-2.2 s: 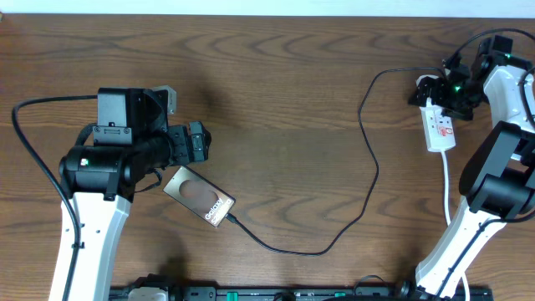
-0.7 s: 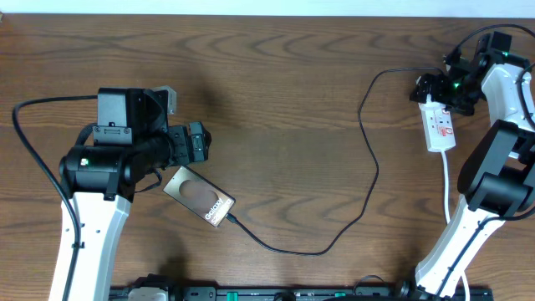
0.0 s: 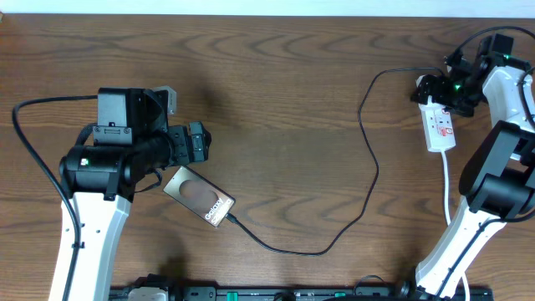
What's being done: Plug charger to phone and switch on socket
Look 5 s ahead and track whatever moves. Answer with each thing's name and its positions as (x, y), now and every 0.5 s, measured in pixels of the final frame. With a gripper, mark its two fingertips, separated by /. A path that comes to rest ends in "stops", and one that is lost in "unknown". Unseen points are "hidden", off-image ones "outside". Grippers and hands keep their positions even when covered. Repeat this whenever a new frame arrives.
robot's left gripper: (169, 141)/(210, 137) (169, 143)/(210, 138) (170, 144)/(210, 140) (170, 144)/(210, 140) (170, 147)/(210, 143) (157, 150)/(201, 152) (147, 153)/(194, 163) (161, 166)/(203, 179) stops
robot's right gripper: (412, 99)/(443, 109) (412, 100)/(443, 110) (434, 97)/(471, 118) (464, 73)/(504, 100) (464, 73)/(504, 100) (464, 73)/(505, 100) (464, 73)/(504, 100) (464, 73)/(504, 100) (464, 73)/(504, 100) (464, 73)/(504, 100) (466, 69)/(507, 96)

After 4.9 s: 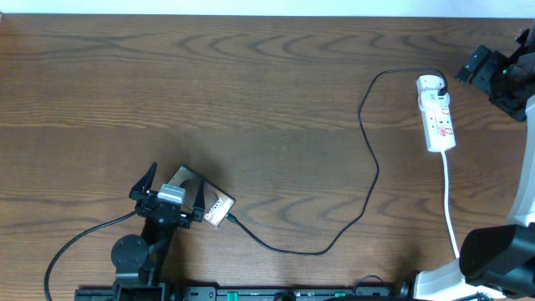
robot's right gripper: (464, 73)/(504, 100) (425, 57)/(463, 77) (407, 104)/(450, 116) (393, 149)/(441, 152) (388, 169)/(434, 171) (394, 168)/(440, 172) stops

